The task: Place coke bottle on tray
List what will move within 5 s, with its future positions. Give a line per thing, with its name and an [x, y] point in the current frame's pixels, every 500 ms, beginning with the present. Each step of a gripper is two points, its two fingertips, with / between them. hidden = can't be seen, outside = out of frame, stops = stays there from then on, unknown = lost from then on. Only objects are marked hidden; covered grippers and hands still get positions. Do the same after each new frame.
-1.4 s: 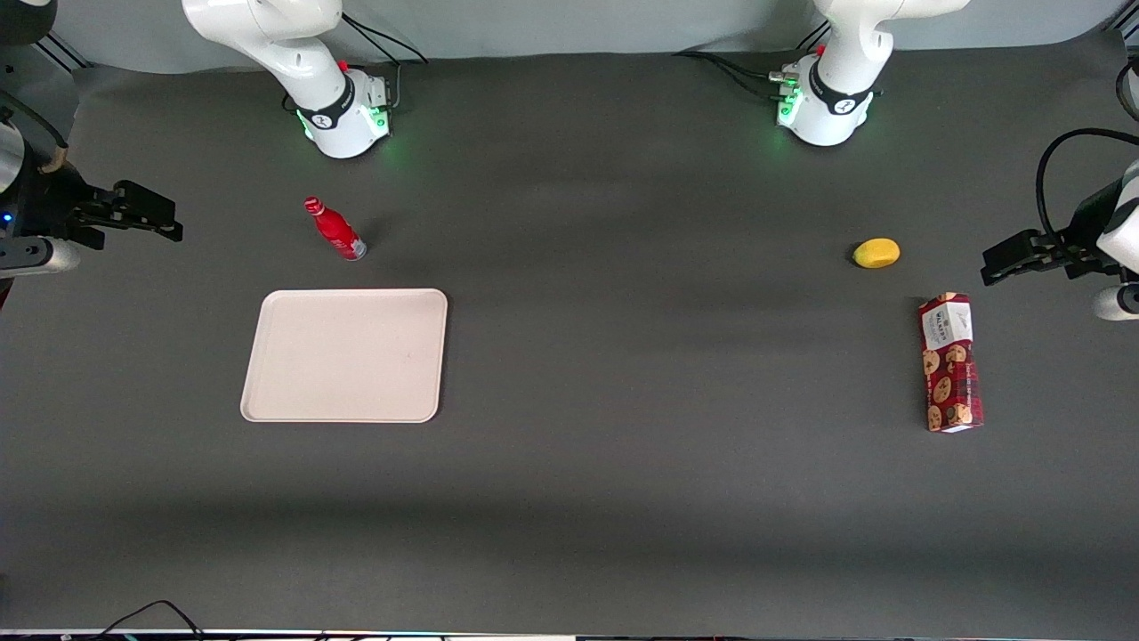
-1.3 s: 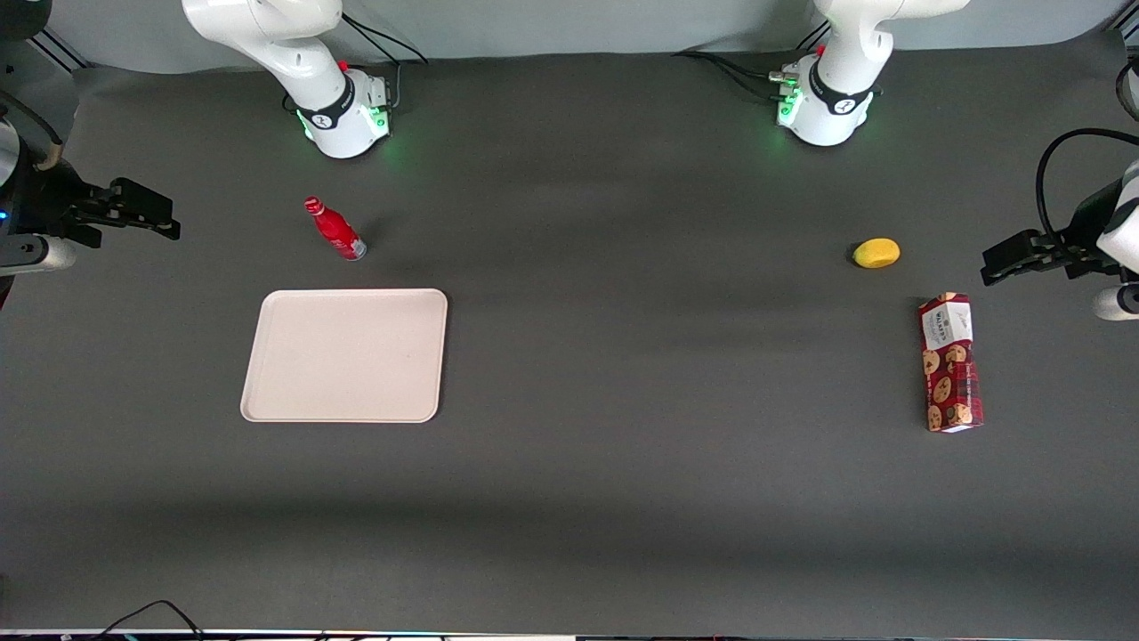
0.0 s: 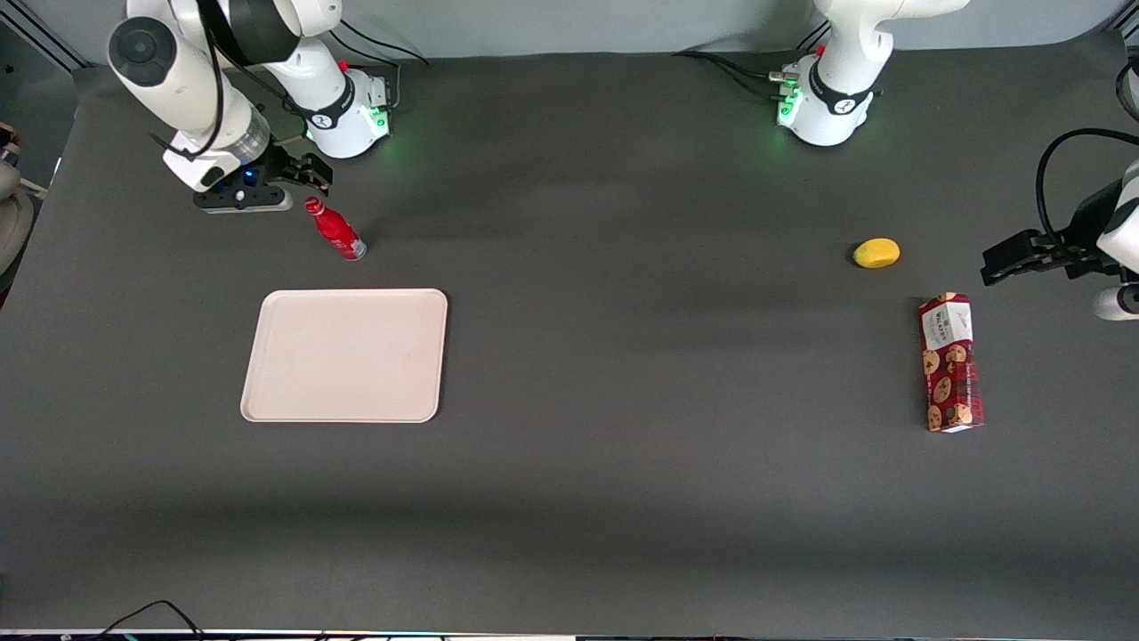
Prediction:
red coke bottle: [336, 230] [336, 230] [336, 230] [336, 230] [337, 230] [323, 233] [282, 241] [244, 277] [249, 336] [263, 361] [262, 358]
gripper: [272, 195]/[324, 192] [287, 209]/[335, 207] [290, 214]/[337, 212] [305, 216]/[331, 216] [314, 216]/[328, 216] [308, 213]/[323, 212] [264, 203]/[281, 201] [188, 265]/[207, 261] [223, 352]/[240, 348] [232, 366]/[247, 362] [226, 367]/[248, 362]

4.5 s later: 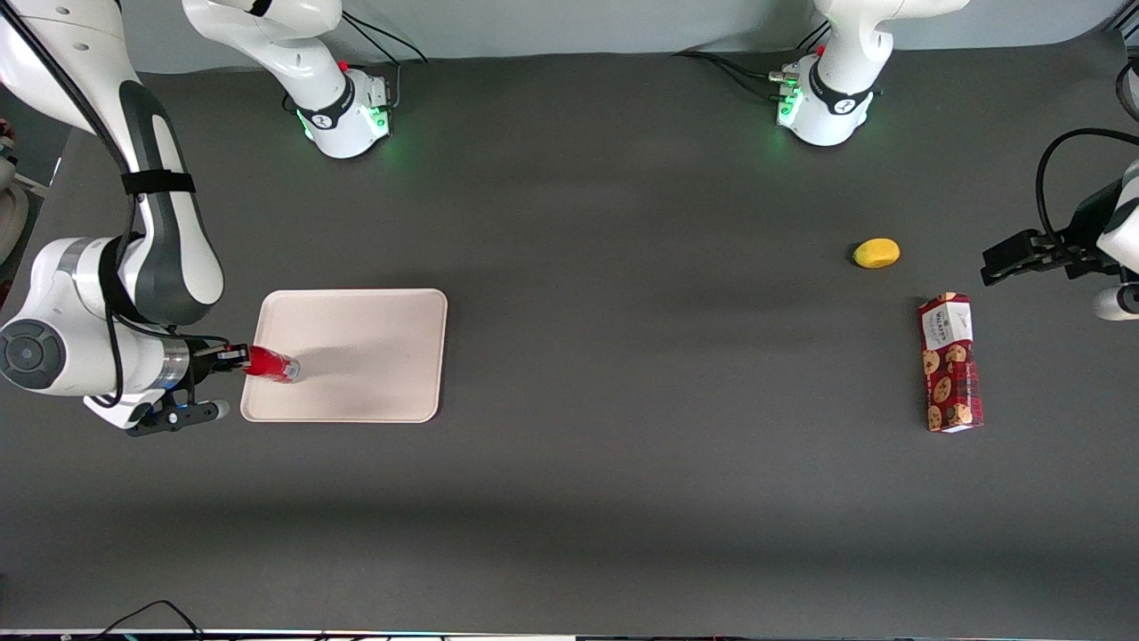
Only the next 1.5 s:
gripper: [232, 366]/[248, 362] [227, 366]/[248, 362] [171, 349]/[229, 336] [141, 255]/[206, 244]

